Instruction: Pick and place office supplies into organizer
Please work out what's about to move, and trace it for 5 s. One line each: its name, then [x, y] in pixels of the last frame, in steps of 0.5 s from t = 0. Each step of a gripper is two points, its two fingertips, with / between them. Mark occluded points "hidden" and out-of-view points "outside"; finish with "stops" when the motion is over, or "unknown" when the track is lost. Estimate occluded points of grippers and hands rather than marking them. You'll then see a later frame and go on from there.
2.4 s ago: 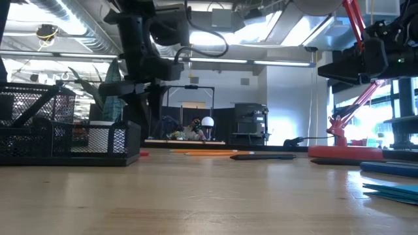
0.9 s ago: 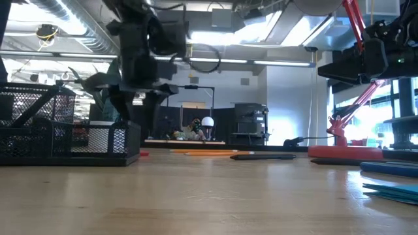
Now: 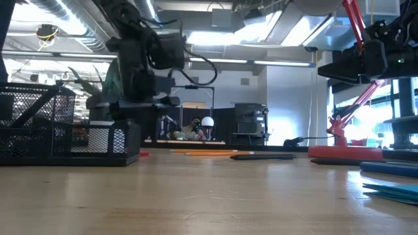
small red utility knife: [139, 153] [139, 153] [139, 153] [144, 142] [148, 91] [111, 62] [64, 40] [25, 77] [8, 121] [8, 125] [5, 149]
robot's left gripper: [154, 144]/[135, 147] [143, 159]/[126, 161] [140, 160]/[129, 161] [141, 149]/[136, 150] [151, 95]/[148, 94] [132, 51]/[128, 46] [71, 46]/[65, 39] [36, 79]/[29, 77] [16, 122]/[10, 122] [14, 123]/[3, 123] [15, 103]/[2, 100]

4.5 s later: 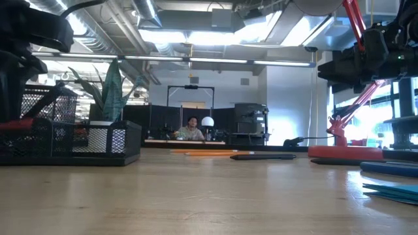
small red utility knife: [8, 125] [5, 149] stops
robot's left gripper: [14, 123]/[3, 123] [15, 103]/[2, 100] [125, 41]/[121, 39] [147, 50]/[147, 51] [149, 50]/[149, 52] [150, 62]/[148, 62] [152, 30]/[148, 25] [134, 30]/[130, 25] [135, 39]/[132, 34] stops
robot's right gripper: [318, 68]/[318, 74] [318, 68]/[318, 74] [318, 68]/[318, 74] [318, 68]/[318, 74] [318, 68]/[318, 74] [320, 67]/[317, 73] [318, 80]/[316, 85] [320, 89]/[317, 94] [321, 106]/[321, 112] [361, 116]/[357, 123] [407, 151]/[398, 153]

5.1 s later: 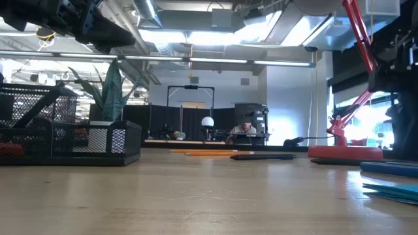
black pen: [358, 162] [358, 162] [358, 162] [357, 161] [326, 124] [277, 71] [239, 43] [214, 40] [200, 44] [199, 47] [199, 50]
robot's left gripper: [135, 42]/[132, 38] [136, 44]/[133, 40] [136, 44]/[133, 40] [136, 44]/[133, 40] [135, 44]/[132, 41] [135, 44]/[132, 41] [135, 44]/[132, 40] [135, 45]/[133, 40] [139, 51]/[134, 52] [153, 52]/[147, 67] [174, 45]/[169, 60]
robot's right gripper: [409, 158]/[400, 158] [413, 176]/[402, 172] [413, 178]/[402, 174] [407, 176]/[403, 175] [364, 134]/[362, 134] [298, 75]/[297, 76] [261, 62]/[261, 62] [226, 52]/[227, 52] [208, 56]/[209, 58] [206, 59]/[207, 61] [206, 58]/[207, 61]

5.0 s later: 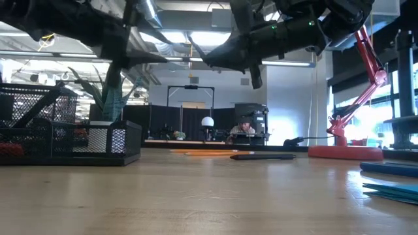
black pen: [199, 50] [199, 50] [199, 49] [197, 47] [195, 44] [172, 43] [137, 28] [107, 37] [79, 62] [60, 91] [49, 107]
robot's left gripper: [174, 45]/[169, 60] [193, 35]/[188, 50] [203, 47]/[198, 59] [202, 47]/[201, 49] [200, 46]/[199, 49] [173, 44]/[174, 46] [151, 32]/[151, 31] [116, 40]/[115, 38] [89, 65]/[87, 62] [70, 98]/[68, 96] [67, 101]/[63, 98]
robot's right gripper: [206, 58]/[207, 61] [205, 58]/[207, 60] [205, 56]/[206, 59] [205, 57]/[206, 59] [203, 50]/[206, 59] [206, 61]/[210, 74] [213, 80]/[216, 88] [214, 86]/[218, 92] stops

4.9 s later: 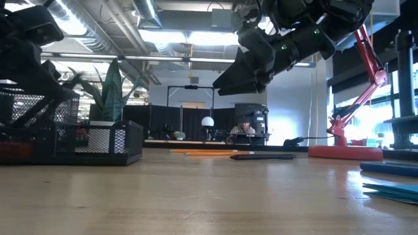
black pen: [263, 157] [263, 157] [263, 157] [263, 157] [263, 157] [263, 157] [263, 157] [262, 157] [261, 156] [257, 154] [255, 154]
robot's left gripper: [68, 102]/[64, 99] [71, 77]/[64, 73] [85, 55]/[79, 52] [96, 49]/[93, 46] [96, 47]/[93, 45] [96, 47]/[93, 45] [96, 47]/[93, 45] [96, 47]/[93, 45] [96, 47]/[93, 45] [114, 40]/[112, 37] [155, 60]/[153, 59]
robot's right gripper: [214, 86]/[218, 92] [214, 85]/[218, 92] [215, 89]/[219, 95] [263, 115]/[266, 121] [267, 110]/[263, 112] [287, 135]/[279, 134] [289, 162]/[281, 159] [291, 168]/[285, 166] [288, 167]/[286, 166] [273, 152]/[272, 152] [271, 150]/[271, 150]

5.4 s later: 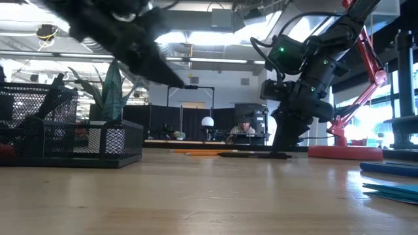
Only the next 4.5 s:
black pen: [255, 155] [259, 156] [260, 156] [260, 156] [260, 156] [260, 156] [260, 156] [259, 156] [260, 155] [256, 144]
robot's left gripper: [183, 87]/[182, 87] [217, 109]/[216, 110] [228, 140]/[226, 143] [228, 145]/[227, 148] [227, 146]/[226, 149] [227, 146]/[226, 149] [225, 147]/[223, 150] [224, 147]/[223, 150] [224, 144]/[223, 148] [232, 119]/[228, 127]
robot's right gripper: [272, 151]/[272, 151] [282, 156]/[281, 156] [278, 153]/[277, 154] [288, 137]/[286, 138] [286, 141]/[284, 141] [289, 143]/[287, 144] [282, 159]/[281, 158] [280, 167]/[280, 166] [279, 165]/[279, 165] [272, 145]/[272, 146]

